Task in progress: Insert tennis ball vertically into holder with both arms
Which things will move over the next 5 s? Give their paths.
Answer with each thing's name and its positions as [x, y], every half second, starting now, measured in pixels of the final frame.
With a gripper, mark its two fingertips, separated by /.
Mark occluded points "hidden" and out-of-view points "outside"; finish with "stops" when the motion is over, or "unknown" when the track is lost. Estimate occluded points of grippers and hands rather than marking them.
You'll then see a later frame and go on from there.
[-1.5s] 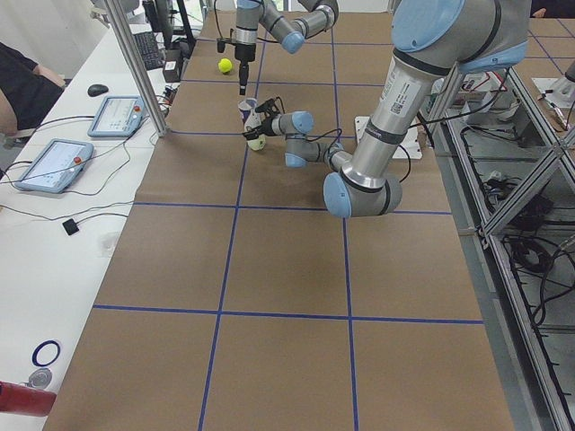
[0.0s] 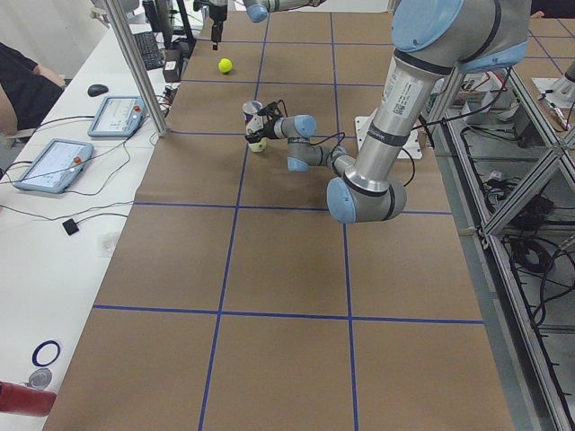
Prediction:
yellow tennis ball: [226, 66] [226, 66] [226, 66] [226, 66] [220, 61] [214, 56] [208, 51] [210, 59] [214, 70] [222, 79] [234, 88]
robot's right gripper: [216, 52]/[219, 44] [212, 51]/[215, 41] [216, 56]/[217, 46] [222, 65]/[222, 54] [226, 71]/[226, 59] [226, 71]/[226, 62] [211, 58]/[211, 51] [201, 55]/[203, 51] [207, 72]/[211, 69] [224, 83]/[227, 79] [237, 92]/[239, 88]

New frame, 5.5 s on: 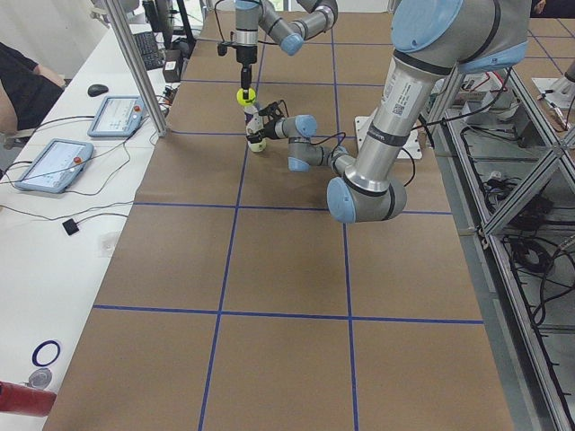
yellow tennis ball: [246, 96] [248, 97] [250, 107] [253, 122] [254, 132] [254, 132] hidden hidden hidden hidden [254, 132]
robot's left gripper: [248, 137]/[262, 128] [248, 138]/[262, 128] [248, 138]/[262, 129] [248, 138]/[262, 129] [248, 138]/[262, 128] [249, 139]/[263, 129] [259, 150]/[274, 139] [245, 161]/[260, 150] [214, 180]/[227, 166] [197, 202]/[211, 186] [168, 237]/[187, 218]
robot's right gripper: [245, 100]/[247, 96] [248, 102]/[249, 97] [248, 100]/[250, 95] [248, 98]/[251, 93] [248, 97]/[251, 92] [247, 95]/[250, 90] [243, 90]/[247, 85] [236, 64]/[241, 61] [234, 51]/[237, 46] [238, 33]/[239, 25] [252, 22]/[251, 14]

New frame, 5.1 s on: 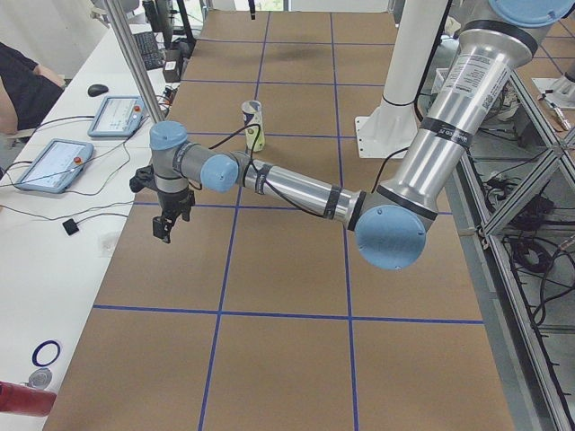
robot's left gripper: [168, 242]/[187, 222] [187, 272]/[202, 247] [196, 293]/[209, 265] [206, 283]/[217, 254] [218, 292]/[226, 262] [225, 300]/[232, 269] [231, 305]/[237, 274] [231, 305]/[238, 274] [230, 304]/[237, 273] [229, 303]/[236, 272] [227, 301]/[234, 270]
robot's right gripper: [254, 21]/[253, 13] [263, 20]/[261, 11] [270, 12]/[270, 6] [272, 1]/outside [273, 0]/outside [274, 2]/outside [274, 6]/outside [274, 8]/[275, 2] [273, 8]/[274, 1] [278, 9]/[278, 2] [284, 9]/[284, 3]

